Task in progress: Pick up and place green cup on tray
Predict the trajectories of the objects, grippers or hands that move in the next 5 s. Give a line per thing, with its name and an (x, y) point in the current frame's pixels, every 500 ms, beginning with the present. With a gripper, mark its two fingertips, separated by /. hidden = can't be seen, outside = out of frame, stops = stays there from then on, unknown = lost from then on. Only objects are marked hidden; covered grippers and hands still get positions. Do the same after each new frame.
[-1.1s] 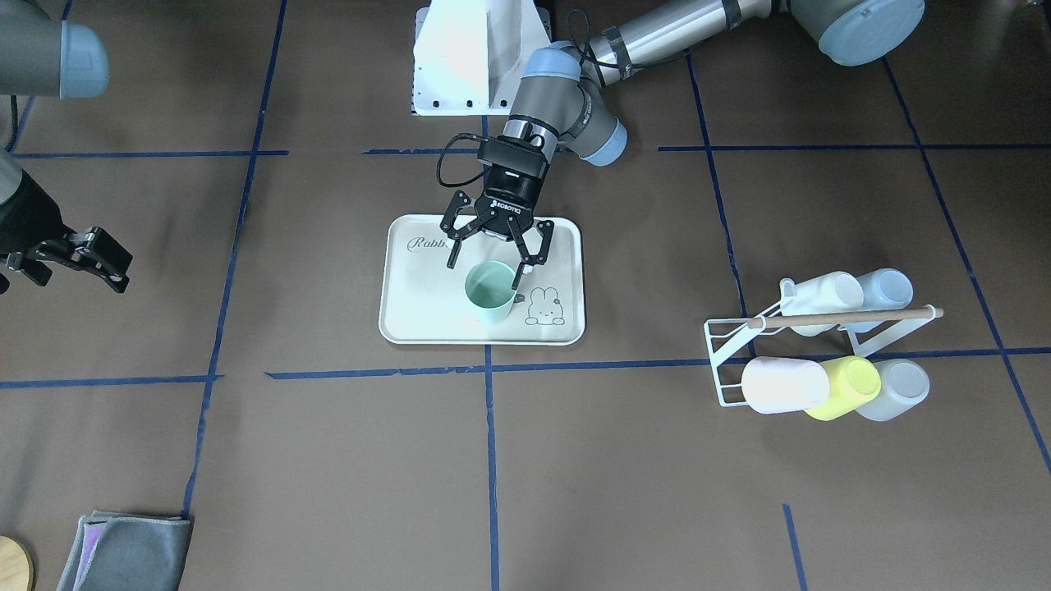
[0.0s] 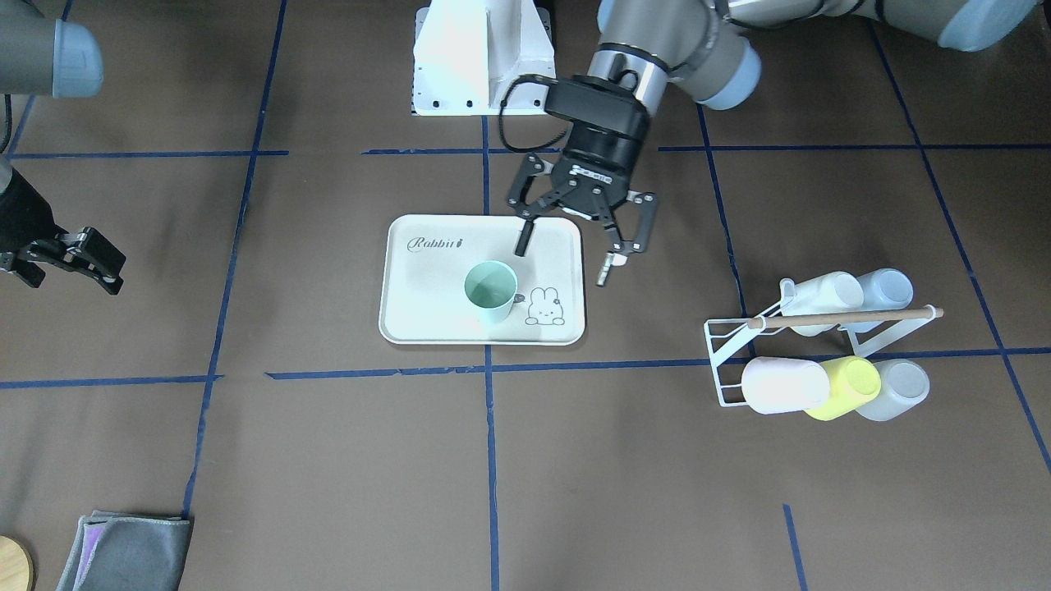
robot's left gripper: (595, 284)/(521, 256) (820, 313)/(732, 283) (1049, 288)/(958, 264) outside outside outside outside stops
robot's right gripper: (117, 288)/(45, 282) (113, 288)/(41, 282) (92, 288)/(17, 286) outside outside outside outside outside outside outside outside

